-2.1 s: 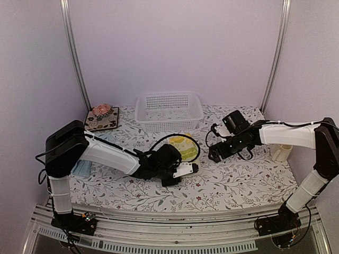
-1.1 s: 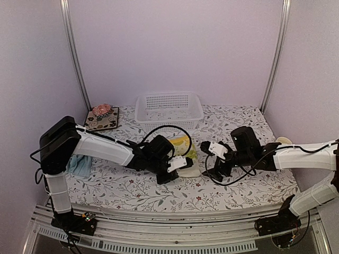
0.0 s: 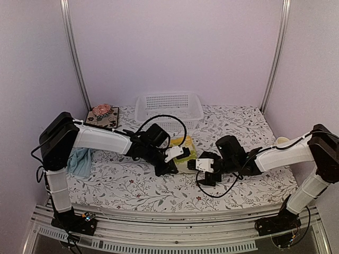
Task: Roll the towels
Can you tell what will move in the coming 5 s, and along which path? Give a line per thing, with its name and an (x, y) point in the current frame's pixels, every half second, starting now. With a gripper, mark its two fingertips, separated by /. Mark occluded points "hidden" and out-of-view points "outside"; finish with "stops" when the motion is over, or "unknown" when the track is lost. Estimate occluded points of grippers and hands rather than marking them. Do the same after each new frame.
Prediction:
robot's left gripper: (176, 172)/(177, 172) (176, 175)/(176, 176) (176, 176)/(176, 176) (176, 175)/(176, 176) (170, 163)/(174, 176) (164, 163)/(169, 176) (166, 162)/(170, 175) (169, 160)/(174, 171) (174, 159)/(179, 171) (173, 161)/(177, 171) (175, 159)/(180, 167)
robot's right gripper: (196, 182)/(196, 162) (193, 181)/(194, 163) (193, 181)/(193, 165) (193, 176)/(193, 170) (192, 176)/(192, 175) (191, 178)/(191, 177) (191, 177)/(191, 176) (192, 176)/(193, 175) (192, 175)/(193, 174) (192, 175)/(193, 174) (192, 174)/(195, 170)

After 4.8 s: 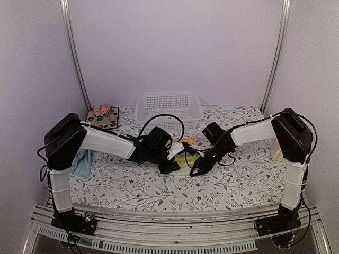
robot's left gripper: (174, 160)/(179, 168) (174, 162)/(178, 169) (175, 161)/(179, 168) (176, 161)/(180, 167) (177, 160)/(181, 165) (175, 160)/(179, 165) (171, 159)/(177, 166) (160, 150)/(168, 164) (167, 163)/(170, 180) (173, 169)/(174, 180) (172, 170)/(174, 182)
robot's right gripper: (192, 175)/(194, 172) (196, 170)/(200, 165) (199, 169)/(203, 164) (206, 171)/(210, 159) (201, 175)/(201, 163) (197, 168)/(197, 161) (195, 165)/(195, 164) (190, 171)/(190, 171) (190, 174)/(190, 173) stops

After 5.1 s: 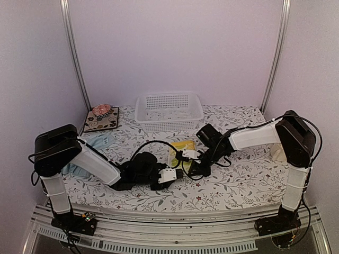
robot's left gripper: (172, 170)/(173, 181) (173, 175)/(173, 175) (174, 176)/(174, 176) (176, 171)/(176, 171) (177, 174)/(177, 175) (176, 173)/(176, 174) (176, 173)/(176, 174) (169, 169)/(170, 173) (165, 169)/(166, 175) (166, 170)/(167, 178) (171, 167)/(172, 175)
robot's right gripper: (189, 175)/(189, 174) (189, 175)/(189, 174) (195, 175)/(196, 167) (199, 175)/(199, 166) (197, 174)/(197, 163) (196, 178)/(196, 167) (193, 173)/(193, 169) (191, 174)/(191, 173) (190, 174)/(190, 173) (189, 171)/(189, 170) (189, 170)/(190, 170)

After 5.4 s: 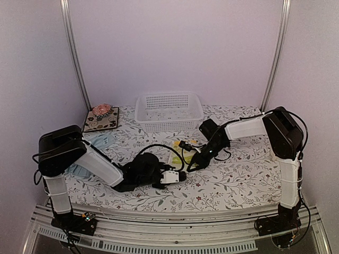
robot's left gripper: (174, 168)/(175, 176) (178, 167)/(178, 172) (179, 171)/(179, 171) (181, 171)/(181, 171) (183, 171)/(183, 171) (184, 171)/(184, 171) (183, 172)/(183, 172) (183, 172)/(183, 173) (178, 170)/(179, 174) (167, 169)/(168, 173) (170, 169)/(170, 175)
robot's right gripper: (189, 170)/(190, 170) (189, 170)/(190, 170) (190, 170)/(191, 167) (204, 171)/(206, 163) (203, 176)/(203, 165) (197, 179)/(196, 168) (194, 175)/(194, 164) (194, 172)/(194, 168) (193, 173)/(193, 171) (193, 172)/(193, 170) (193, 170)/(193, 169)

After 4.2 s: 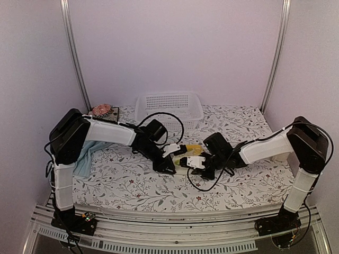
robot's left gripper: (173, 169)/(174, 173) (166, 166)/(167, 171) (172, 168)/(172, 174) (179, 166)/(179, 173) (179, 165)/(179, 172) (182, 167)/(181, 167) (183, 171)/(183, 172) (185, 172)/(185, 172) stops
robot's right gripper: (193, 172)/(193, 171) (193, 171)/(193, 170) (194, 169)/(194, 168) (194, 168)/(194, 168) (194, 169)/(194, 168) (195, 168)/(196, 167) (203, 168)/(207, 161) (210, 174)/(212, 163) (204, 180)/(203, 167) (197, 177)/(197, 166) (196, 169)/(196, 167)

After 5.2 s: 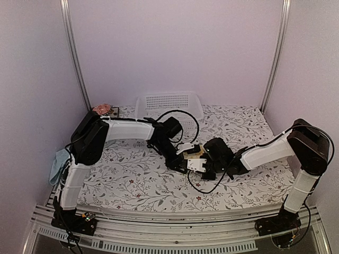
robot's left gripper: (184, 170)/(185, 172) (172, 163)/(173, 167) (170, 166)/(170, 171) (175, 169)/(175, 174) (182, 167)/(181, 172) (181, 165)/(181, 171) (183, 167)/(182, 171) (184, 169)/(184, 170) stops
robot's right gripper: (195, 170)/(195, 168) (195, 171)/(195, 169) (194, 169)/(194, 167) (192, 168)/(193, 167) (193, 169)/(193, 169) (193, 170)/(193, 169) (193, 170)/(193, 169) (196, 169)/(198, 165) (203, 170)/(205, 164) (208, 166)/(211, 157) (213, 154)/(223, 137)

